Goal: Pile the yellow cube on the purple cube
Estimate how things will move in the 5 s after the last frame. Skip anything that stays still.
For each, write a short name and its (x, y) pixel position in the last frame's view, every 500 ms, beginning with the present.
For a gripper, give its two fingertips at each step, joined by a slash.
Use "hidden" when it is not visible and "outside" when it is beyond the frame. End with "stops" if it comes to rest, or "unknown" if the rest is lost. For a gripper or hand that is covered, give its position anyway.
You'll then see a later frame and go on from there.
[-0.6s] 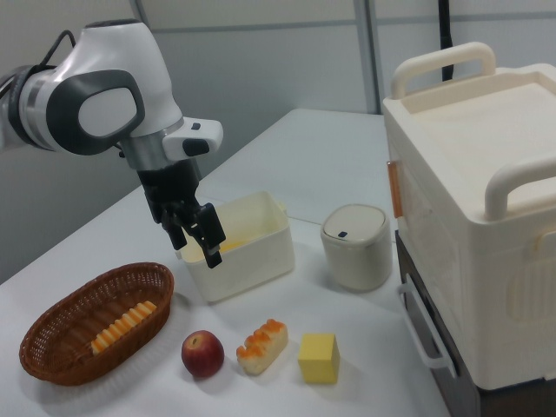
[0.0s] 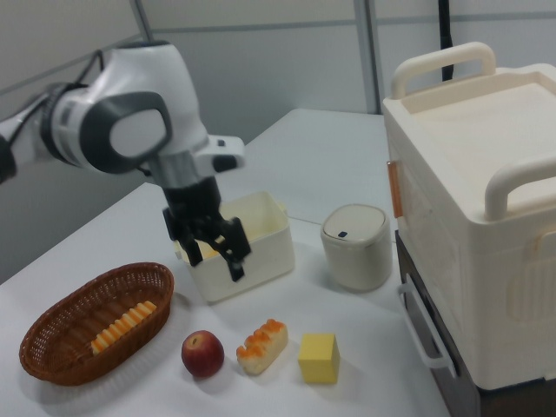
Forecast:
yellow cube: (319, 358) (319, 358) (320, 359) (323, 357) (329, 353) (339, 356) (376, 404) hidden hidden hidden hidden
gripper: (238, 277)/(200, 263) (305, 326)/(261, 318) (338, 350)/(294, 346) (349, 356)/(304, 351) (344, 361)/(308, 352) (356, 352)/(331, 341) (399, 412)/(365, 399) outside outside outside outside

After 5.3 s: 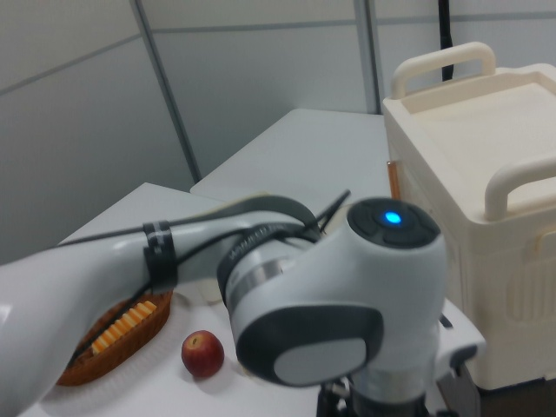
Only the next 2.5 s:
gripper: outside (385, 402)/(322, 378) (331, 321)/(283, 300) (280, 275)/(241, 255) (236, 262)/(204, 241) (228, 257)/(198, 237)

